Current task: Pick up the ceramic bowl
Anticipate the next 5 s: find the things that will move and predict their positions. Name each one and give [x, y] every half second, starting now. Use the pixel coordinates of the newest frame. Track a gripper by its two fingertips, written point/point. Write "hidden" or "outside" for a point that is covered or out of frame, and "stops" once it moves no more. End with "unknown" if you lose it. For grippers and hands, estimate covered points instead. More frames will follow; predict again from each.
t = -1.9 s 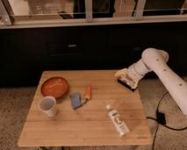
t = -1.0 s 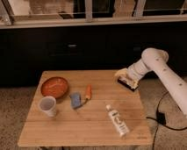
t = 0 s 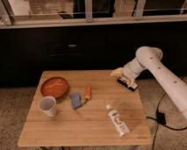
robot's right gripper: [127, 87]/[110, 78] [120, 85]/[103, 78] [113, 85]/[94, 80] [105, 86]/[87, 82] [99, 87]/[80, 83] [94, 86]/[75, 83] [88, 86]/[68, 84] [83, 87]/[64, 85] [80, 87]/[61, 86] [79, 89]/[60, 87] [78, 90]/[60, 88]

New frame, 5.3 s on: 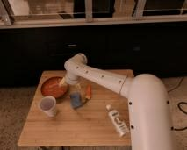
robot's right gripper: [78, 90]/[60, 89] [77, 91]/[59, 89] [76, 91]/[59, 89] [75, 91]/[58, 90] [75, 91]/[58, 90] [75, 91]/[58, 90] [74, 91]/[57, 90] [73, 91]/[57, 90] [70, 91]/[60, 90] [70, 91]/[60, 90] [66, 88]/[63, 88]

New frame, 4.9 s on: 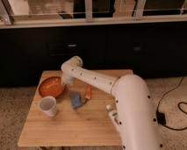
orange ceramic bowl: [52, 87] [52, 87] [51, 86] [51, 86] [51, 85] [51, 85] [51, 85] [51, 85] stops
robot's right gripper: [67, 88]/[62, 88] [65, 89]/[64, 88] [64, 87]/[63, 87] [64, 85]/[63, 85] [64, 85]/[62, 85] [63, 85]/[62, 85] [63, 84]/[61, 84] [65, 85]/[59, 85] [64, 84]/[59, 83] stops

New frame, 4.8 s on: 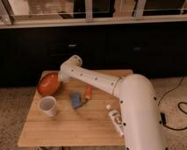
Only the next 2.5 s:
orange ceramic bowl: [50, 84] [49, 84] [49, 84] [49, 83] [48, 82] [47, 81]
robot's right gripper: [63, 83]/[58, 83] [63, 83]/[58, 82] [63, 83]/[57, 82] [62, 82]/[57, 82] [60, 80]/[59, 80] [60, 79]/[59, 79]

